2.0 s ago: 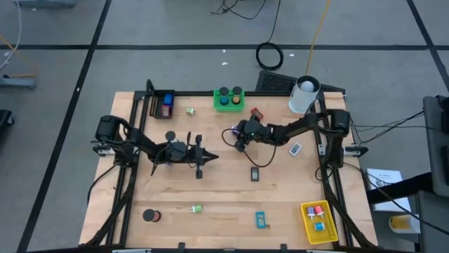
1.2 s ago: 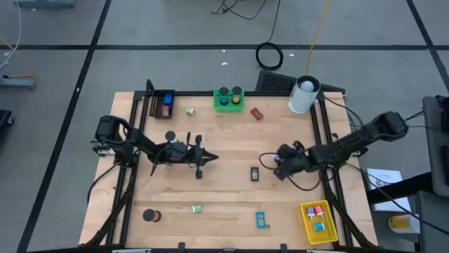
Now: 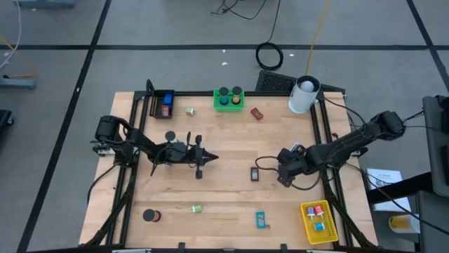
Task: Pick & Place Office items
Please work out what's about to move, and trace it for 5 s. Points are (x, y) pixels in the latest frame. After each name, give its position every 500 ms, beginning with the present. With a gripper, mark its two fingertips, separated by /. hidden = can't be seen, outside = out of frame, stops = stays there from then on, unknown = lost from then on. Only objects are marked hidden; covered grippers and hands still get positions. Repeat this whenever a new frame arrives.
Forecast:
robot's right gripper: (281, 173)/(287, 163) (279, 173)/(283, 165) (285, 181)/(287, 176) (311, 214)/(314, 209) (317, 224)/(322, 218) (317, 208)/(319, 205) (285, 166)/(286, 165) (267, 159)/(267, 158) (255, 174)/(256, 172) (247, 188)/(255, 175) (251, 181)/(259, 170)

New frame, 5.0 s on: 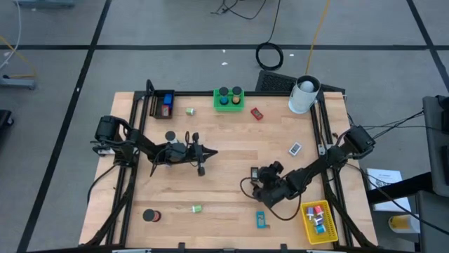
black rectangular stamp: (255, 174) (260, 164) (259, 163) (258, 163) (254, 162) (246, 161) (243, 159) (242, 159) (240, 157) (235, 147) (214, 126)
robot's left gripper: (218, 152)/(218, 152) (218, 152)/(218, 153) (218, 153)/(219, 155) (221, 152)/(222, 155) (230, 156)/(231, 164) (232, 153)/(234, 161) (238, 153)/(240, 161) (239, 155)/(240, 160) (239, 155)/(240, 159) (237, 147)/(238, 149) (200, 118)/(202, 120)
robot's right gripper: (251, 181)/(259, 170) (262, 171)/(272, 161) (260, 167)/(270, 157) (260, 168)/(265, 162) (255, 170)/(257, 164) (246, 165)/(248, 158) (244, 164)/(246, 157) (242, 163)/(244, 156) (240, 163)/(242, 155) (242, 160)/(246, 148) (244, 158)/(248, 148)

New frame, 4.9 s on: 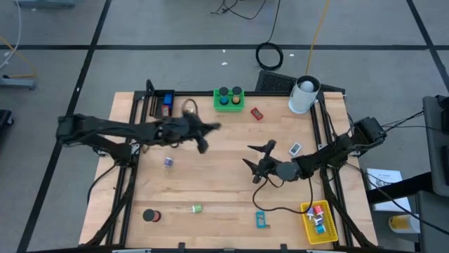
black rectangular stamp: (214, 126) hidden hidden hidden hidden hidden hidden hidden (159, 110) stops
robot's left gripper: (213, 126)/(214, 128) (163, 103)/(165, 104) (155, 97)/(158, 98) (157, 100)/(159, 100) (155, 101)/(162, 102) (158, 102)/(160, 103) (174, 110)/(175, 110) (191, 131)/(191, 131) (205, 151)/(205, 152) (211, 156)/(211, 156) (209, 161)/(209, 161)
robot's right gripper: (243, 159)/(248, 147) (245, 155)/(247, 151) (245, 155)/(245, 155) stops

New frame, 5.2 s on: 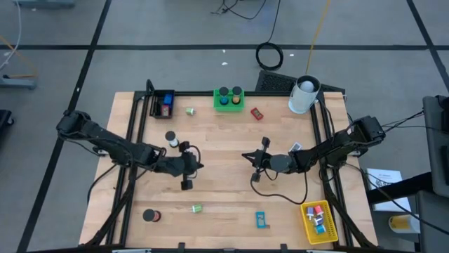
purple and white roller stamp: hidden hidden hidden hidden hidden (169, 162) (171, 161) (187, 160) (209, 162) (221, 164) (222, 165)
robot's left gripper: (204, 165)/(204, 165) (189, 166)/(191, 175) (174, 175)/(175, 180) (171, 174)/(174, 179) (161, 164)/(170, 172) (164, 161)/(171, 167) (167, 162)/(171, 166) (186, 161)/(188, 166) (214, 162)/(216, 168) (223, 164)/(222, 171) (225, 165)/(225, 172)
robot's right gripper: (242, 155)/(242, 155) (242, 155)/(242, 155) (242, 155)/(242, 155) (242, 155)/(242, 155) (242, 156)/(242, 156) (242, 156)/(242, 156) (242, 156)/(242, 156) (243, 156)/(243, 156) (242, 157)/(243, 154) (236, 168)/(236, 156) (232, 172)/(231, 158)

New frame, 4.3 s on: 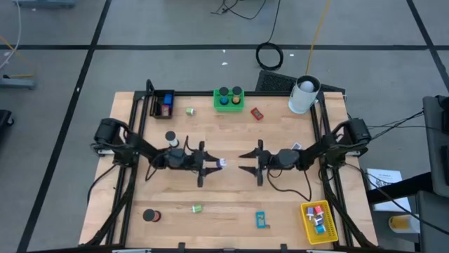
purple and white roller stamp: (221, 163) (222, 164) (223, 166) (224, 167) (226, 167) (228, 167) (242, 169) (274, 175) hidden hidden hidden
robot's right gripper: (239, 166)/(239, 157) (233, 172)/(232, 158) (229, 173)/(228, 158) (226, 173)/(225, 158) (219, 173)/(218, 163) (219, 171)/(219, 165) (225, 167)/(226, 160) (265, 174)/(267, 168) (297, 215)/(299, 211) (317, 224)/(320, 220) (316, 231)/(320, 227)

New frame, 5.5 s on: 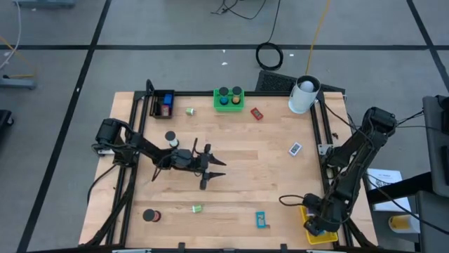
white rectangular stamp: (295, 149) (295, 149) hidden hidden hidden hidden hidden hidden hidden (252, 155) (250, 157)
robot's left gripper: (227, 165)/(226, 174) (226, 161)/(226, 164) (226, 159)/(226, 159) (226, 160)/(226, 160) (225, 160)/(225, 161) (225, 160)/(225, 161) (225, 160)/(225, 161) (225, 159)/(225, 160) (226, 158)/(226, 159) (235, 155)/(236, 161) (242, 147)/(244, 164)
robot's right gripper: (318, 233)/(323, 228) (294, 199)/(294, 198) (268, 155)/(268, 155) (292, 155)/(294, 148) (291, 157)/(290, 145) (296, 157)/(291, 147) (296, 155)/(291, 148) (286, 155)/(283, 150) (252, 155)/(253, 148) (252, 159)/(252, 152) (251, 161)/(251, 154)

